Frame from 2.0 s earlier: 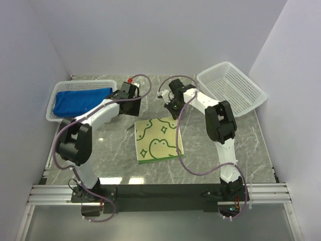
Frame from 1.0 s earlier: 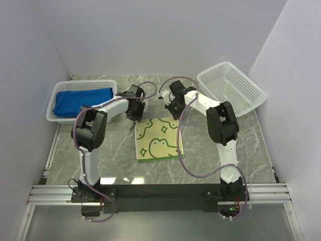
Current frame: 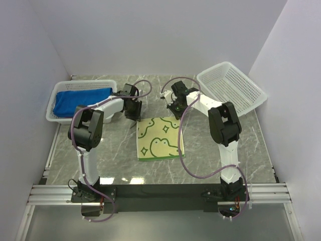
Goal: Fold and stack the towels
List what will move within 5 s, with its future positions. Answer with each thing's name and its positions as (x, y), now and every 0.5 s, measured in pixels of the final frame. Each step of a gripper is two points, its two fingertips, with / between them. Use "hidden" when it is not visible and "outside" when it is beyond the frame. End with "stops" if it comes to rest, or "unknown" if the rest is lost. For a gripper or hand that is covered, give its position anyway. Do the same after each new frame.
robot's left gripper: (136, 121)/(140, 121) (136, 121)/(141, 122) (134, 121)/(141, 122) (136, 121)/(142, 122) (136, 121)/(143, 122) (139, 120)/(144, 121) (139, 119)/(143, 120) (140, 118)/(140, 118) (137, 119)/(137, 119) (135, 122)/(135, 122) (134, 126)/(134, 126)
robot's right gripper: (178, 119)/(178, 119) (178, 119)/(178, 119) (179, 119)/(179, 119) (179, 119)/(179, 119) (180, 119)/(180, 119) (179, 120)/(179, 120) (179, 120)/(179, 120) (179, 119)/(179, 119) (179, 118)/(179, 118) (180, 120)/(180, 120) (179, 132)/(179, 132)

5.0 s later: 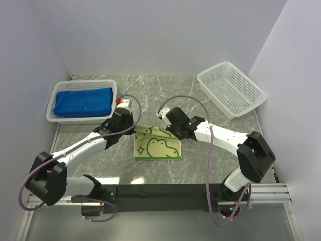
robot's left gripper: (134, 126)/(134, 126) (131, 128)/(131, 128) (132, 143)/(132, 143) (132, 151)/(132, 151) (133, 151)/(133, 151) (130, 123)/(131, 123) (122, 114)/(135, 113) (138, 144)/(147, 142) (153, 156)/(160, 152) (161, 146)/(176, 143) (129, 116)/(144, 119)
robot's right gripper: (179, 132)/(179, 132) (179, 133)/(179, 133) (180, 142)/(180, 142) (179, 149)/(179, 149) (179, 150)/(179, 150) (176, 122)/(176, 122) (176, 115)/(181, 110) (178, 132)/(184, 131) (180, 135)/(186, 134) (185, 121)/(200, 119) (182, 118)/(195, 114)

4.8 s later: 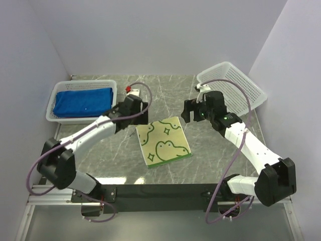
yellow towel with green pattern: (164, 142) (164, 142) (164, 142) (164, 142) (164, 142) (164, 142) (164, 142) (164, 142) (164, 142) (163, 141) (160, 135)
robot's left gripper: (131, 119)/(147, 120) (132, 116)/(141, 120) (135, 124)/(141, 128) (136, 128)/(141, 131) (137, 129)/(140, 131) (139, 130)/(140, 131) (139, 131)/(140, 131) (139, 131)/(140, 131) (139, 131)/(140, 131) (139, 130)/(140, 130) (136, 121)/(137, 121)
robot's right gripper: (182, 115)/(196, 111) (179, 124)/(192, 118) (178, 127)/(192, 120) (178, 128)/(192, 121) (177, 130)/(189, 120) (178, 118)/(186, 109) (177, 119)/(181, 114) (176, 119)/(178, 115) (174, 121)/(176, 117) (175, 119)/(175, 119) (176, 113)/(176, 113)

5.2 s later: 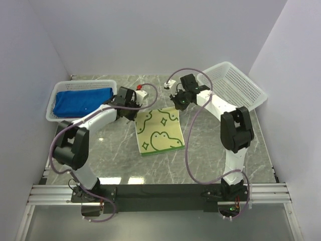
yellow towel with green pattern: (160, 131) (161, 136) (161, 139) (162, 141) (162, 142) (161, 142) (161, 142) (160, 143) stops
robot's left gripper: (135, 116)/(136, 117) (137, 125)/(138, 126) (140, 139)/(140, 139) (140, 146)/(140, 146) (138, 150)/(138, 150) (132, 147)/(143, 149) (140, 141)/(148, 140) (144, 153)/(146, 153) (138, 155)/(144, 153) (140, 146)/(145, 144) (137, 150)/(144, 146)
robot's right gripper: (176, 108)/(176, 108) (180, 117)/(180, 117) (183, 128)/(183, 128) (183, 133)/(183, 133) (181, 138)/(181, 138) (179, 146)/(184, 141) (172, 133)/(178, 131) (174, 146)/(179, 146) (178, 142)/(183, 143) (169, 132)/(174, 133) (171, 131)/(176, 134)

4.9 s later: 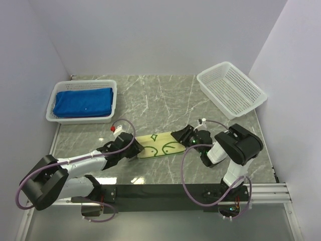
yellow towel with green pattern: (160, 145) (159, 145) (159, 145) (158, 145) (159, 144) (160, 143) (160, 143) (159, 143) (149, 131) (127, 104) (108, 94)
robot's left gripper: (138, 150)/(143, 147) (122, 134)/(135, 126) (102, 130)/(117, 122) (100, 131)/(116, 123) (104, 132)/(119, 124) (123, 145)/(133, 135) (136, 150)/(145, 138) (139, 144)/(140, 143) (140, 126)/(141, 126) (114, 86)/(115, 86) (88, 81)/(89, 81)
robot's right gripper: (172, 133)/(175, 135) (154, 129)/(165, 125) (139, 161)/(144, 150) (137, 163)/(141, 154) (140, 156)/(140, 156) (140, 149)/(140, 149) (139, 148)/(139, 148) (139, 149)/(139, 149) (143, 149)/(155, 138) (160, 150)/(174, 140) (161, 152)/(174, 141)

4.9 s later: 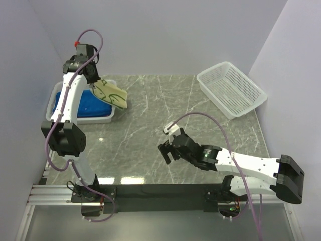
yellow towel with green pattern: (109, 93) (103, 95) (97, 96) (93, 98) (89, 101) stops
robot's left gripper: (93, 82)/(93, 82) (80, 85)/(81, 85) (75, 87)/(76, 87) (73, 96)/(74, 96) (61, 96)/(76, 97) (74, 86)/(83, 81) (100, 97)/(107, 93) (92, 89)/(105, 82) (68, 102)/(86, 91) (51, 141)/(65, 128) (60, 144)/(73, 130)
robot's right gripper: (162, 153)/(175, 142) (160, 150)/(173, 139) (160, 150)/(172, 139) (160, 152)/(172, 140) (160, 153)/(172, 141) (161, 149)/(173, 139) (164, 152)/(177, 142) (168, 146)/(181, 137) (205, 117)/(223, 120) (226, 123)/(243, 128) (227, 125)/(245, 130)

